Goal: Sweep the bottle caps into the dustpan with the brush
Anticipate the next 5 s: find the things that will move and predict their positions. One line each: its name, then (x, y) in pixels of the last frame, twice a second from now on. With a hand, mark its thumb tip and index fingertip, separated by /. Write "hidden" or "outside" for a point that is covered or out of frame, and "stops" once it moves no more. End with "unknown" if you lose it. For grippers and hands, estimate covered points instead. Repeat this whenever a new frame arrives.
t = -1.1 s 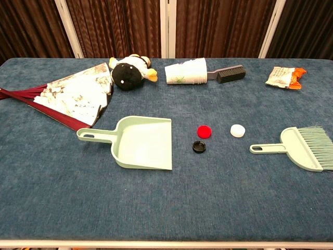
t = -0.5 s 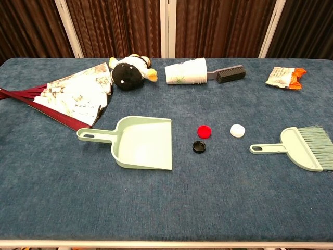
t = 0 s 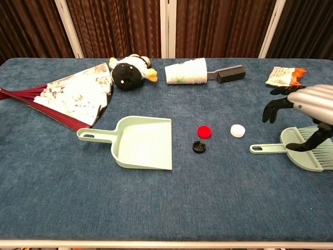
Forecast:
light green hand brush: (300, 149) (300, 149) (300, 149) (300, 149) (302, 138) (309, 103) (315, 74) (319, 81) (318, 89) (296, 101) (243, 115)
light green dustpan: (136, 142) (136, 142) (136, 142) (136, 142) (136, 142) (136, 142) (136, 142) (136, 142) (138, 141) (140, 139) (145, 136)
left robot hand: outside outside outside outside outside outside (63, 125)/(80, 102) (85, 142)/(95, 125) (96, 142)/(99, 129) (99, 139)/(102, 126) (104, 134)/(109, 122)
right robot hand: (287, 146)/(264, 121) (279, 156)/(264, 139) (276, 157)/(263, 142) (274, 156)/(263, 144) (276, 142)/(265, 130) (284, 100)/(276, 86) (292, 69)/(284, 55) (298, 77)/(292, 64) (298, 85)/(291, 72) (276, 93)/(270, 81) (226, 102)/(220, 90)

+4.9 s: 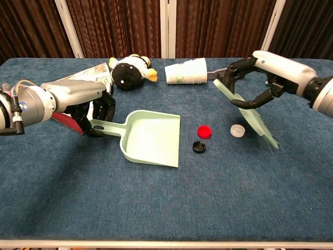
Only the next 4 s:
light green hand brush: (249, 115) (222, 117) (197, 122) (174, 119) (172, 109) (161, 120) (175, 115) (216, 113) (231, 117)
light green dustpan: (145, 137) (148, 135) (149, 137) (151, 138) (150, 139) (152, 140) (153, 138) stops
red bottle cap: (204, 132) (201, 131) (192, 130) (175, 132) (169, 133) (161, 135) (156, 134) (158, 131) (158, 131)
white bottle cap: (238, 131) (226, 133) (201, 138) (179, 143) (173, 146) (165, 148) (159, 147) stops
black bottle cap: (199, 147) (198, 148) (195, 150) (183, 154) (174, 157) (171, 159) (166, 158) stops
left robot hand: (104, 135)/(108, 122) (107, 132)/(111, 121) (110, 134)/(113, 123) (111, 136)/(115, 124) (110, 138)/(115, 126) (112, 138)/(116, 125) (113, 134)/(120, 122) (97, 117)/(109, 101) (57, 87)/(68, 59)
right robot hand: (232, 102)/(225, 90) (205, 104)/(200, 92) (181, 109)/(176, 97) (159, 104)/(156, 92) (159, 93)/(157, 79) (147, 105)/(145, 92) (159, 101)/(155, 88) (216, 100)/(206, 85) (271, 94)/(254, 77)

